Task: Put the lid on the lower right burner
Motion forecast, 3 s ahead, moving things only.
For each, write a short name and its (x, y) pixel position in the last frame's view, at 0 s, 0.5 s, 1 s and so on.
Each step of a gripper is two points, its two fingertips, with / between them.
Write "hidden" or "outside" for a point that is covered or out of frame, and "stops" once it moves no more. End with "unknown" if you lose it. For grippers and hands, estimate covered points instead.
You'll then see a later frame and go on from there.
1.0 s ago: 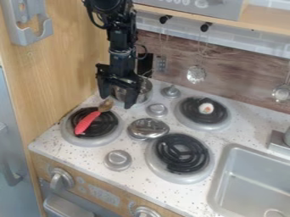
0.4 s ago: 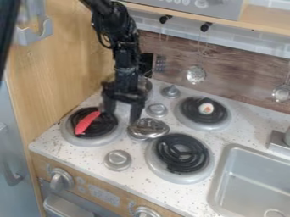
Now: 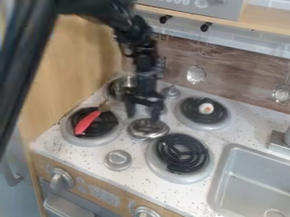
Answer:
shiny metal pot lid: (148, 128) (148, 128) (149, 129) (150, 131) (159, 123) (173, 142) (181, 152)
black robot gripper: (130, 116)/(155, 121) (138, 123)/(158, 127) (144, 128)/(159, 130) (147, 128)/(156, 130) (157, 121)/(163, 123) (171, 141)/(177, 144) (179, 151)/(185, 155)

